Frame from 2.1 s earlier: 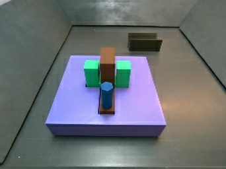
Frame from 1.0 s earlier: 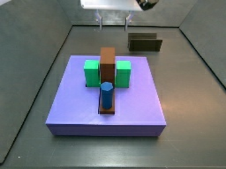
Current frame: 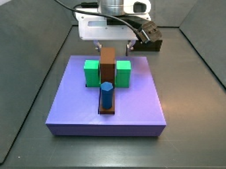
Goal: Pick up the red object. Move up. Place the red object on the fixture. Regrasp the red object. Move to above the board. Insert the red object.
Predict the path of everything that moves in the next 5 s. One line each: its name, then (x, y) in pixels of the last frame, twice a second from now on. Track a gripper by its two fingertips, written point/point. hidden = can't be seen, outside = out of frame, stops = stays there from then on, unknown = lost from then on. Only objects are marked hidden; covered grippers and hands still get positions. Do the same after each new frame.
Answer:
red hexagonal peg: hidden hidden hidden hidden hidden hidden (111, 54) (111, 48) (113, 39) (116, 33) (123, 25)
gripper: (126, 57)/(102, 57) (124, 63)/(101, 63) (123, 64)/(100, 64) (119, 64)/(104, 64) (115, 64)/(104, 64) (115, 64)/(104, 64) (116, 63)/(105, 63) (116, 51)/(105, 51) (117, 46)/(107, 46) (121, 36)/(111, 37) (129, 26)/(118, 27)

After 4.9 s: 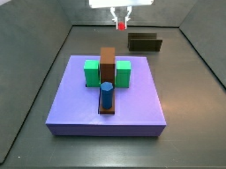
red hexagonal peg: (121, 26) (129, 23) (139, 23) (145, 28) (149, 36) stops
gripper: (127, 28)/(116, 28) (135, 23)/(125, 24) (143, 24)/(132, 25) (151, 27)/(140, 29) (155, 35)/(144, 36) (156, 36)/(146, 37) (156, 37)/(145, 38) (163, 34)/(139, 36) (171, 14)/(145, 18) (176, 10)/(150, 13) (178, 8)/(152, 10)

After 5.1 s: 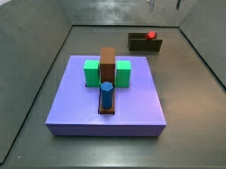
gripper: (177, 7)/(152, 10) (174, 6)/(149, 8) (172, 11)/(148, 13) (171, 20)/(146, 22) (171, 28)/(147, 30) (167, 33)/(143, 35) (164, 32)/(141, 35) (162, 35)/(139, 37) (158, 35)/(144, 37) (155, 35)/(145, 36) (156, 35)/(146, 35)

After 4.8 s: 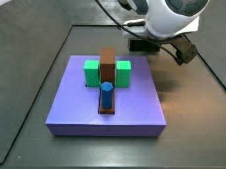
red hexagonal peg: (149, 37) (150, 35) (154, 21) hidden hidden hidden hidden hidden (114, 4) (110, 23) (108, 39)
gripper: (156, 35)/(145, 36) (156, 36)/(146, 36) (163, 19)/(151, 20) outside outside outside outside outside outside (117, 15)/(100, 14) (115, 36)/(101, 35)

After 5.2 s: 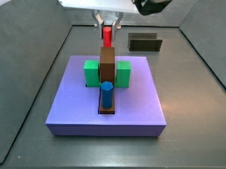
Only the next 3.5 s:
red hexagonal peg: (107, 44) (108, 46) (109, 48) (111, 50) (109, 52) (109, 52) (107, 50) (108, 55)
gripper: (115, 39)/(100, 37) (117, 47)/(103, 45) (117, 48)/(103, 47) (118, 47)/(104, 45) (117, 48)/(103, 46) (117, 48)/(103, 46) (114, 47)/(100, 45) (116, 53)/(103, 51)

